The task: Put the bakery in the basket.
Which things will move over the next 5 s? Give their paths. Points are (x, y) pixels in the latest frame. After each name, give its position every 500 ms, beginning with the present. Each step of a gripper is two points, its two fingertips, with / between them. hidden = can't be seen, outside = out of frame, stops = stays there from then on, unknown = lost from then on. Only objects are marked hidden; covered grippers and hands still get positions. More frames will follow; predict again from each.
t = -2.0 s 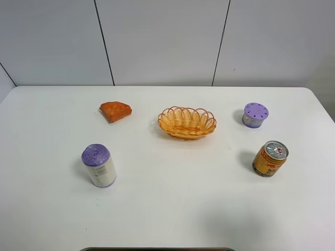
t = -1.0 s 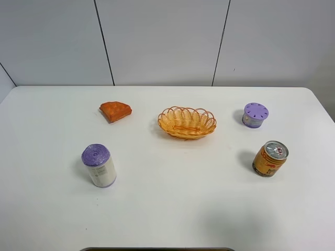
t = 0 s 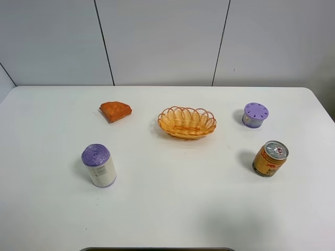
black robot gripper: outside outside (30, 64)/(14, 58) (60, 82)/(46, 73) (90, 100)/(77, 89) (109, 108)/(96, 97) (117, 108)/(105, 97) (124, 107)/(113, 97) (126, 117)/(113, 104) (125, 123)/(112, 109) (125, 122)/(113, 109)

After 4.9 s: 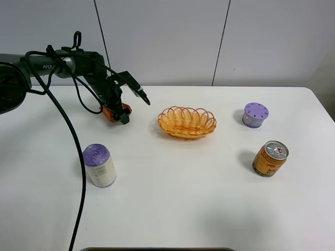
orange-brown waffle wedge: (115, 111) (117, 112) (116, 108) (115, 91) (127, 71) (151, 62) (170, 74) (180, 89) (187, 104) (189, 111) (189, 114)
black robot gripper: (126, 123)/(112, 109) (123, 119)/(115, 110) (123, 115)/(114, 105) (124, 97)/(114, 87) (138, 77)/(127, 67) (163, 68)/(151, 59) (182, 84)/(171, 73) (192, 99)/(182, 88) (199, 115)/(188, 102) (200, 121)/(190, 109) (200, 124)/(190, 112)

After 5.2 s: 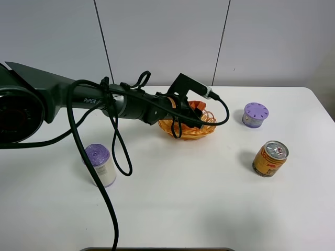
orange-brown waffle wedge: (189, 115) (190, 120) stops
black robot gripper: (199, 124)/(190, 112) (200, 127)/(188, 110) (199, 116)/(185, 98) (195, 88)/(180, 69) (142, 51)/(126, 36) (59, 28)/(44, 16) outside outside outside outside outside

